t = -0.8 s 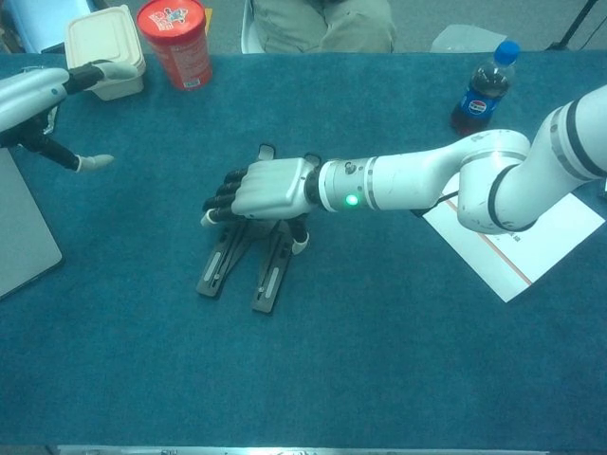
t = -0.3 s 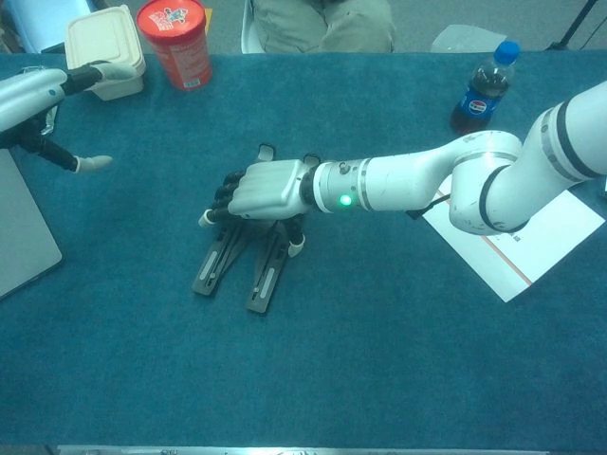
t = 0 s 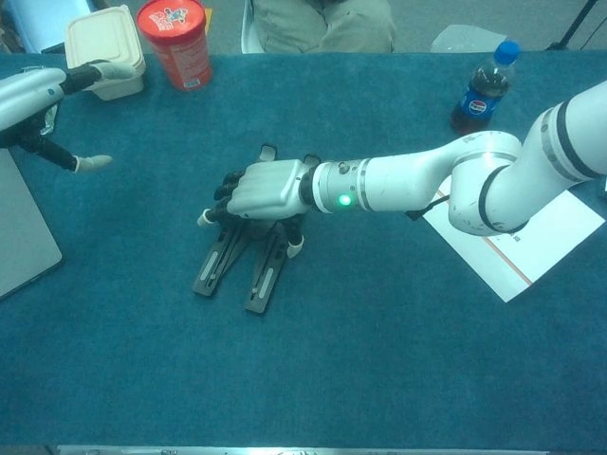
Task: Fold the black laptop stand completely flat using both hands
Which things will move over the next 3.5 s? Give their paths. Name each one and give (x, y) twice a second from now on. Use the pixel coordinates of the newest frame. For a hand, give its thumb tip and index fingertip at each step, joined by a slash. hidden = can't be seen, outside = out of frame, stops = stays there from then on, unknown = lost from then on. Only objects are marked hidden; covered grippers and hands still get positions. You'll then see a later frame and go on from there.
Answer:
black folding laptop stand: (260, 228) (262, 229) (271, 230) stops
left robot hand: (110, 159)/(134, 72) (116, 162)/(139, 75) (120, 166)/(145, 79) (121, 166)/(146, 79) (109, 168)/(134, 81) (56, 167)/(69, 72) (25, 167)/(30, 67) outside
right robot hand: (290, 256)/(199, 224) (289, 256)/(199, 223) (287, 255)/(196, 219) (286, 251)/(195, 209) (318, 220)/(238, 163) (444, 162)/(410, 66) (519, 128)/(514, 8) outside

